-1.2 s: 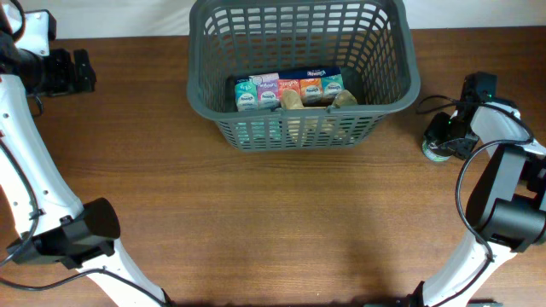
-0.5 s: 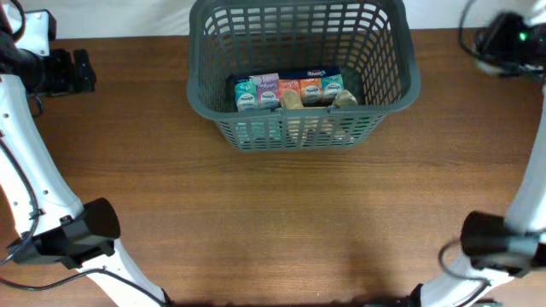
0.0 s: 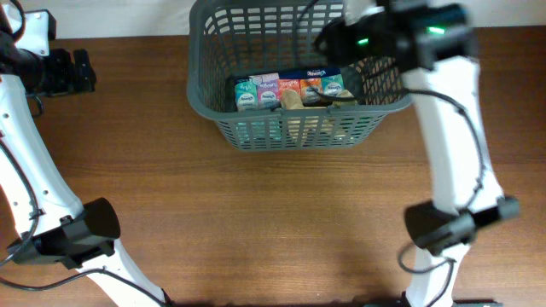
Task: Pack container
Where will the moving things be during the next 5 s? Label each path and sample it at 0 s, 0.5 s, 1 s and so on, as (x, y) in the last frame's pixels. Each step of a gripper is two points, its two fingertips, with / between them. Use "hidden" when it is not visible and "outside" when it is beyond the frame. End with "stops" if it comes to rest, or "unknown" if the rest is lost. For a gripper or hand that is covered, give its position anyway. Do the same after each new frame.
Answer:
robot's right gripper: (317, 46)/(344, 36) (298, 104)/(320, 96) (292, 95)/(326, 83) (456, 3)/(519, 6) (531, 18)/outside (538, 170)/outside (515, 164)/outside (470, 184)/(540, 190) (386, 195)/(428, 190) (385, 197)/(426, 195) (385, 197)/(426, 195)

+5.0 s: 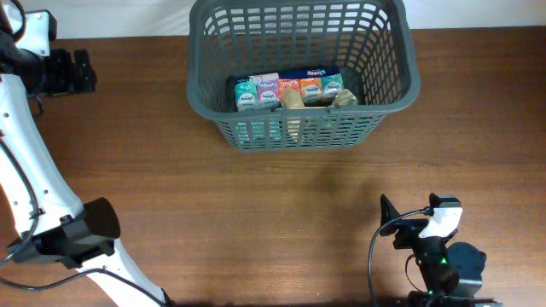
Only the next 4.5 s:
robot's left gripper: (45, 85)/(97, 77) (73, 107)/(131, 107) (79, 152)/(152, 159) (136, 176)/(190, 184) (119, 182)/(172, 180) (124, 188)/(171, 179) (138, 188)/(186, 186) (147, 185)/(194, 187) (150, 188)/(196, 191) (150, 188)/(196, 191)

